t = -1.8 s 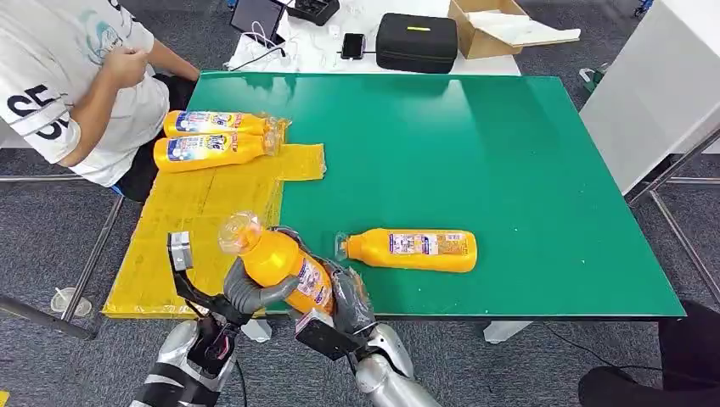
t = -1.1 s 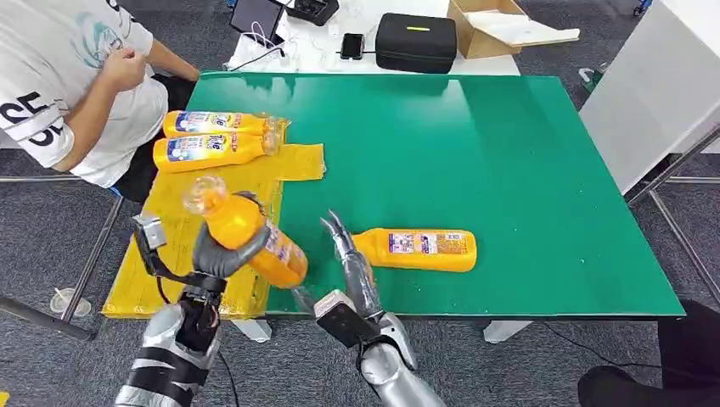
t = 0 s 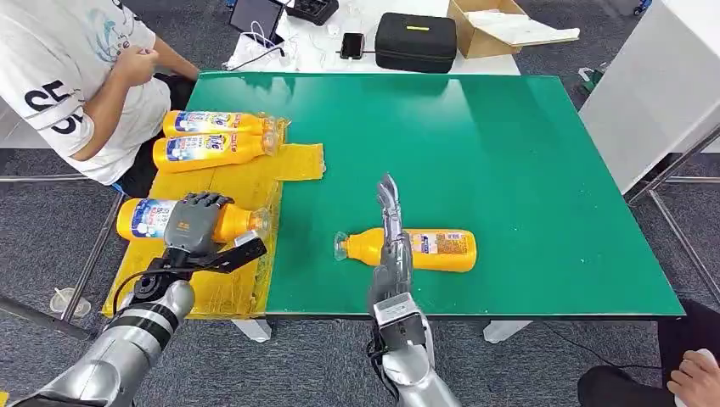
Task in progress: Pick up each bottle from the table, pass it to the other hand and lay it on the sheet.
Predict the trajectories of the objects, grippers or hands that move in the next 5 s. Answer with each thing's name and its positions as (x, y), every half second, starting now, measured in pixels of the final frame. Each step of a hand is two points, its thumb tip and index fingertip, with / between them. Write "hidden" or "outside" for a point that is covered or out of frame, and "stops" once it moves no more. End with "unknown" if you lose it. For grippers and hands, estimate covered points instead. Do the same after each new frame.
orange detergent bottle: (189, 220) (196, 241) (205, 241) (207, 244) (207, 244) (207, 233) (208, 179) stops
orange detergent bottle: (408, 250) (408, 250) (408, 250) (408, 250) (408, 250) (408, 250) (408, 250) (408, 247) (407, 245) (411, 245) (411, 228)
left robot hand: (212, 234) (218, 253) (234, 257) (247, 259) (242, 246) (204, 214) (189, 227) (197, 230) (204, 227) (211, 228) (232, 230)
right robot hand: (376, 268)/(388, 177) (368, 270)/(371, 181) (358, 265)/(357, 187) (356, 263)/(355, 192) (355, 257)/(360, 193) (348, 242)/(376, 194) (398, 238)/(425, 200) (412, 257)/(429, 207) (414, 260)/(426, 208) (427, 267)/(420, 223) (424, 257)/(431, 213)
left robot hand: (212, 234)/(228, 199) (218, 253)/(236, 223) (234, 257)/(241, 214) (247, 259)/(249, 211) (242, 246)/(234, 202) (204, 214)/(159, 175) (189, 227)/(118, 193) (197, 230)/(133, 189) (204, 227)/(144, 187) (211, 228)/(154, 187) (232, 230)/(182, 186)
human hand on the left: (151, 49)/(158, 56) (147, 48)/(154, 55) (151, 47)/(159, 55) (154, 51)/(161, 59) (158, 67)/(168, 74) (169, 128)/(185, 140) (159, 147)/(180, 173) (186, 42)/(200, 52) (250, 24)/(264, 26) (229, 41)/(240, 48) (218, 35)/(228, 45)
human hand on the right: (689, 353)/(678, 367) (696, 356)/(690, 370) (716, 352)/(708, 367) outside outside outside outside outside outside outside outside

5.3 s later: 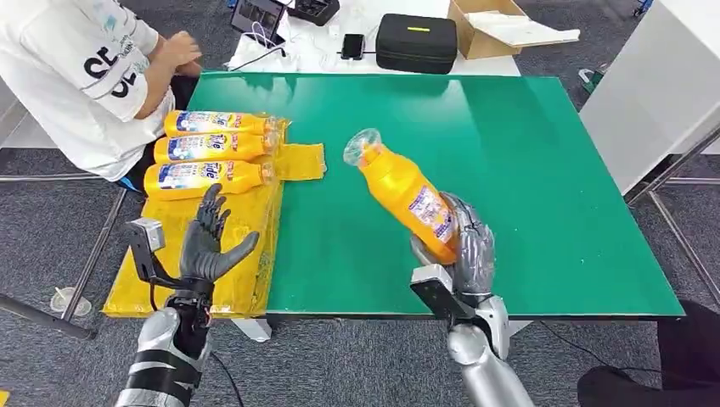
orange detergent bottle: (407, 199) (349, 227) (311, 236) (296, 238) (288, 244) (281, 246) (279, 245) (201, 195) (196, 197) (194, 205) (196, 221)
left robot hand: (257, 234) (291, 252) (306, 256) (308, 255) (310, 256) (305, 259) (304, 255) (235, 193) (215, 205) (207, 219) (218, 238)
right robot hand: (414, 239)/(443, 195) (362, 269)/(384, 221) (325, 278)/(344, 229) (309, 280)/(328, 230) (301, 287)/(318, 235) (295, 288)/(308, 234) (288, 300)/(318, 219) (303, 265)/(334, 190) (352, 256)/(371, 170) (379, 249)/(389, 160) (372, 246)/(376, 165)
left robot hand: (257, 234)/(217, 186) (291, 252)/(263, 202) (306, 256)/(293, 190) (308, 255)/(305, 186) (310, 256)/(310, 199) (305, 259)/(295, 218) (304, 255)/(295, 215) (235, 193)/(180, 169) (215, 205)/(200, 170) (207, 219)/(215, 176) (218, 238)/(224, 190)
human hand on the left: (189, 35)/(200, 49) (162, 49)/(170, 62) (152, 58)/(159, 69) (154, 57)/(161, 69) (155, 54)/(163, 65) (162, 54)/(170, 63) (160, 55)/(168, 64) (161, 54)/(169, 64) (163, 55)/(171, 66) (176, 53)/(185, 62) (206, 45)/(218, 53)

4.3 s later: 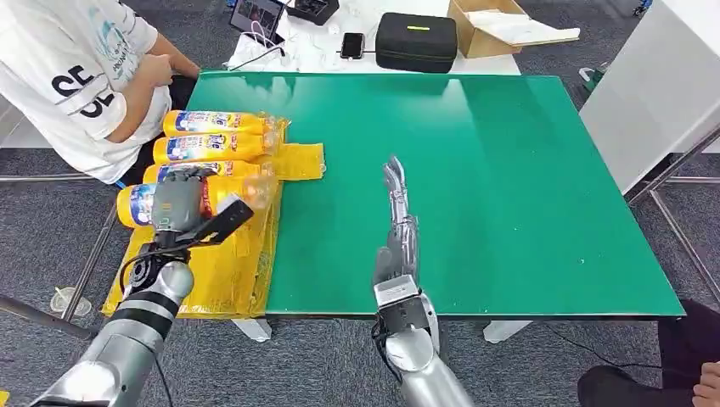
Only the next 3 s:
orange detergent bottle: (193, 199) (195, 214) (197, 230) (199, 245) stops
left robot hand: (202, 211) (213, 230) (224, 249) (235, 268) (202, 268) (169, 268) (136, 268)
right robot hand: (381, 250)/(394, 157) (375, 247)/(381, 163) (369, 244)/(369, 169) (362, 242)/(357, 174) (378, 263)/(398, 196) (394, 284)/(439, 219) (411, 306)/(480, 241)
left robot hand: (202, 211)/(212, 171) (213, 230)/(220, 185) (224, 249)/(229, 199) (235, 268)/(237, 212) (202, 268)/(171, 223) (169, 268)/(105, 234) (136, 268)/(38, 245)
human hand on the left: (164, 56)/(172, 66) (194, 48)/(205, 57) (224, 40)/(238, 47) (254, 31)/(271, 37) (252, 31)/(268, 36) (249, 31)/(265, 35) (246, 31)/(262, 34)

